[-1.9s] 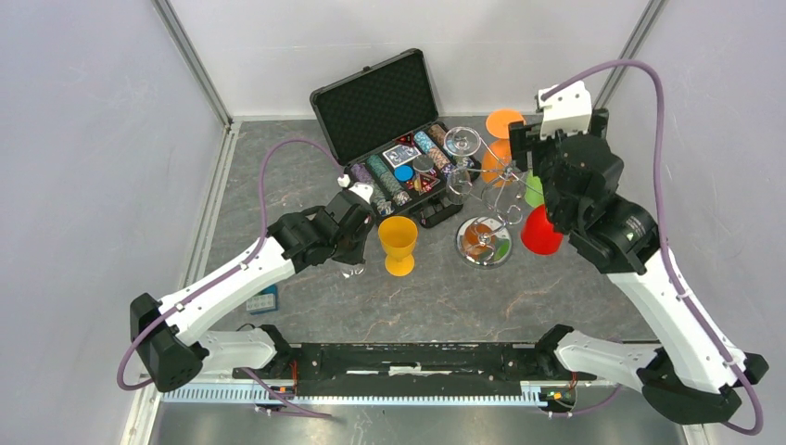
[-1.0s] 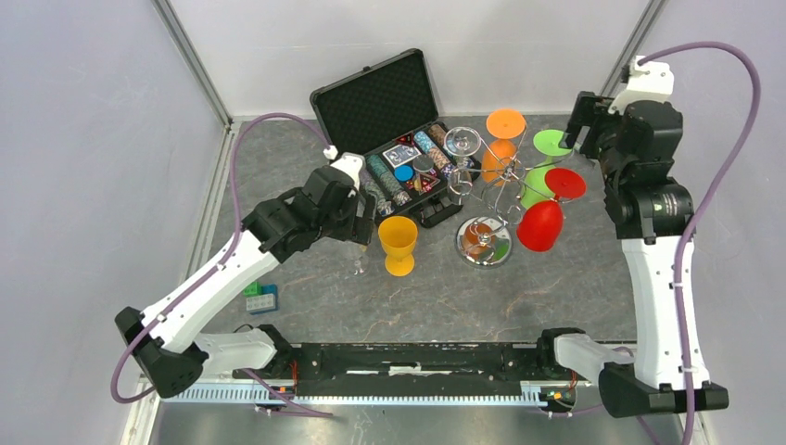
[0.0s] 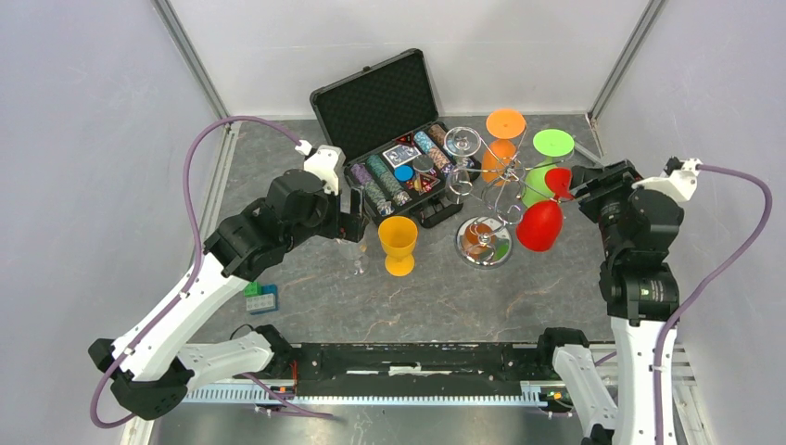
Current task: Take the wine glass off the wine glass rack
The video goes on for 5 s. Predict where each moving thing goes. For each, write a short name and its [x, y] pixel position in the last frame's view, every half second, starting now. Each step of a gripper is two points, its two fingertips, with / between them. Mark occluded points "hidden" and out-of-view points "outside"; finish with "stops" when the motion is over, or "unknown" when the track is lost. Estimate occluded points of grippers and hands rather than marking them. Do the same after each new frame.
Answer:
red wine glass: [545, 214] [551, 209] [569, 206] [565, 206] [565, 207] [565, 209] [559, 206] [551, 201] [573, 199] [591, 215] [543, 219]
robot's left gripper: [329, 207]/[367, 217] [330, 207]/[367, 217] [329, 207]/[367, 217] [328, 208]/[366, 217] [328, 208]/[366, 217] [329, 206]/[366, 216] [329, 206]/[367, 216] [329, 206]/[367, 215] [330, 202]/[367, 212] [375, 203]/[397, 229] [460, 225]/[461, 272]
robot's right gripper: [577, 167]/[593, 182] [580, 178]/[584, 184] [584, 174]/[584, 174] [576, 173]/[576, 173] [570, 169]/[570, 169] [584, 177]/[584, 177] [574, 177]/[574, 177] [566, 169]/[566, 169] [594, 167]/[594, 167] [618, 189]/[618, 189] [564, 192]/[564, 192]

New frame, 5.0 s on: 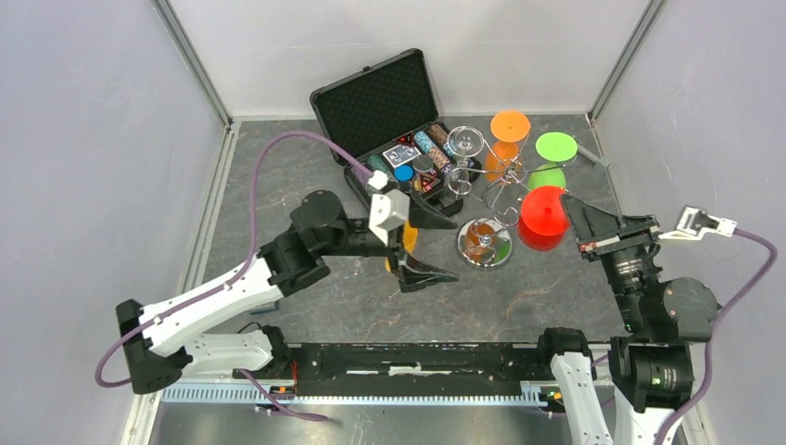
red wine glass: [544, 219] [518, 227] [518, 234] [509, 246] [489, 220] [415, 130] [367, 104] [342, 109] [323, 108] [317, 111] [313, 138]
green wine glass: [550, 176] [549, 192] stops
robot's left gripper: [457, 225]/[458, 272] [502, 215]/[503, 261] [536, 225]/[535, 249] [537, 239]/[537, 241] [514, 195]/[514, 197] [407, 82]/[407, 82] [343, 59]/[344, 59] [315, 68]/[315, 67] [288, 72]/[288, 72] [284, 90]/[281, 84] [269, 163]/[285, 155]
robot's right gripper: [567, 192]/[567, 192] [541, 200]/[541, 200] [539, 205]/[539, 205] [541, 202]/[539, 207] [553, 196]/[560, 195] [551, 163]/[558, 147] [466, 96]/[471, 88] [367, 133]/[383, 124] [351, 131]/[368, 122] [342, 130]/[342, 130] [324, 153]/[324, 153]

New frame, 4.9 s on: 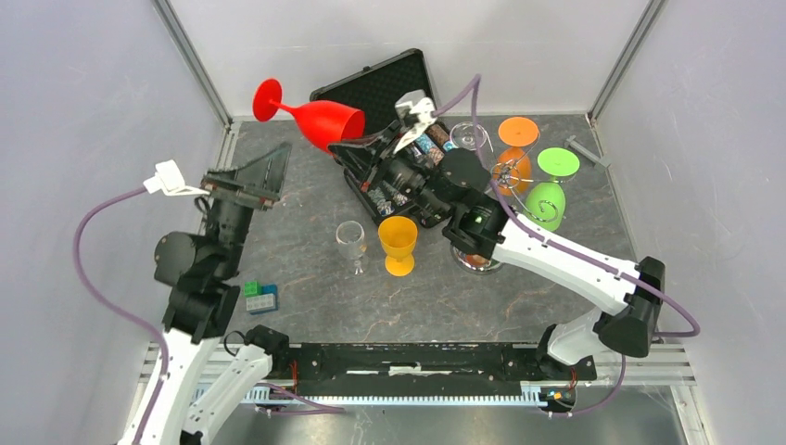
red wine glass: [317, 120] [296, 210] hidden [298, 259] stops
robot's left gripper: [278, 148]/[289, 140] [193, 208]/[222, 192] [164, 218]/[199, 195] [159, 221]/[195, 196] [159, 220]/[194, 196] [163, 215]/[199, 194] [222, 189]/[260, 179] [243, 187]/[281, 180] stops
robot's right gripper: [331, 143]/[331, 143] [300, 214]/[300, 214] [315, 269]/[315, 269] [317, 273]/[319, 268] [309, 268]/[314, 251] [295, 232]/[310, 200] [396, 135]/[421, 113] [430, 145]/[448, 126] [437, 135]/[455, 117] [451, 139]/[465, 123] [453, 135]/[462, 124]

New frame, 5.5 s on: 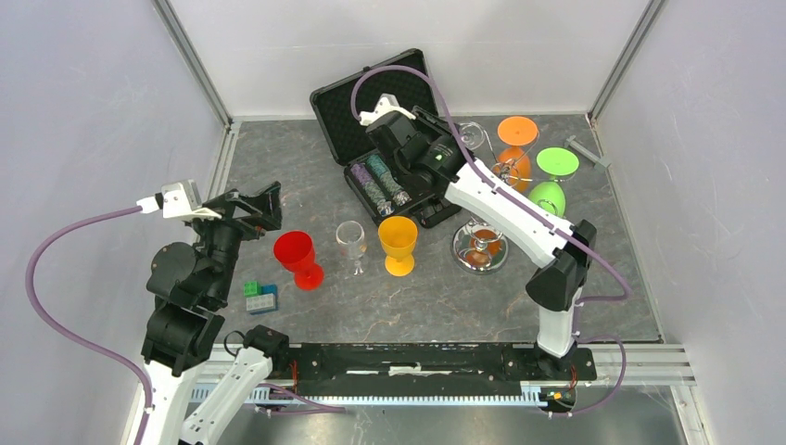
tall clear champagne flute: [464, 162] [464, 162] [465, 161] [468, 158] [475, 150] [476, 152] [470, 160] [460, 164] [424, 166] [388, 180] [368, 195]
robot's left gripper: [239, 188]/[276, 180] [238, 189]/[276, 181] [238, 189]/[276, 181] [239, 189]/[276, 181] [239, 189]/[276, 181] [240, 190]/[278, 182] [245, 189]/[282, 182] [245, 188]/[283, 181] [280, 183]/[315, 186] [335, 172]/[361, 188] [360, 179]/[376, 196]
robot's right gripper: [452, 135]/[459, 125] [457, 130]/[459, 126] [460, 120]/[460, 120] [466, 117]/[466, 117] [468, 103]/[468, 103] [478, 105]/[478, 105] [468, 120]/[468, 120] [453, 121]/[453, 121] [417, 114]/[417, 114] [370, 136]/[370, 136] [356, 153]/[356, 153]

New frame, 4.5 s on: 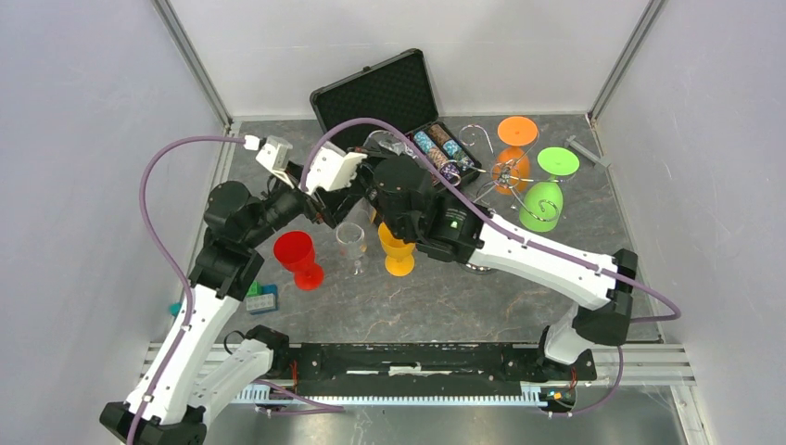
tall clear champagne flute: [386, 182] [366, 196] [353, 206] [354, 204] [342, 176] [327, 153] [323, 149] [322, 147] [322, 146] [335, 139] [367, 144]
robot's left gripper: [337, 172]/[362, 189] [361, 179]/[376, 196] [372, 186]/[375, 191] [375, 188]/[375, 189] [323, 131]/[323, 130] [283, 111]/[282, 111] [276, 110]/[276, 109] [279, 108]/[279, 108] [277, 109]/[277, 109] [290, 120]/[277, 112] [282, 156]/[295, 153]
robot's right gripper: [369, 137]/[369, 137] [356, 154]/[356, 154] [349, 163]/[349, 163] [344, 175]/[361, 140] [371, 193]/[400, 152] [370, 199]/[395, 181] [355, 182]/[372, 172] [347, 173]/[357, 168] [343, 167]/[343, 167] [346, 161]/[346, 161] [384, 158]/[384, 158]

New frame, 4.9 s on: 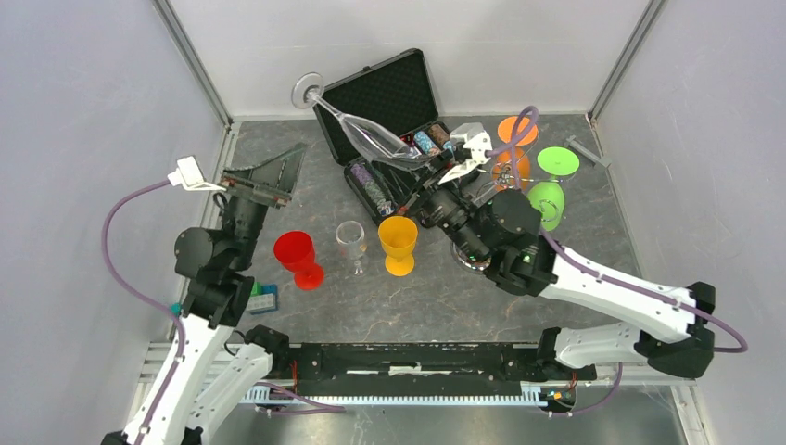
tall clear champagne flute: [366, 133] [373, 193] [380, 249] [400, 265] [413, 279] hidden [416, 279] stops
robot's left gripper: [294, 147]/[301, 142] [225, 177]/[253, 170] [196, 192]/[227, 178] [231, 183]/[265, 172] [237, 184]/[271, 175] [240, 186]/[275, 176] [240, 187]/[275, 177] [238, 187]/[273, 178] [237, 186]/[272, 177] [241, 186]/[275, 178] [257, 189]/[290, 182]
robot's right gripper: [375, 157]/[375, 157] [386, 208]/[386, 208] [405, 257]/[405, 257] [426, 277]/[426, 277] [424, 288]/[424, 288] [428, 293]/[428, 293] [426, 295]/[426, 291] [414, 283]/[415, 253] [407, 202]/[432, 165] [478, 103]/[523, 84] [567, 117]/[616, 118]

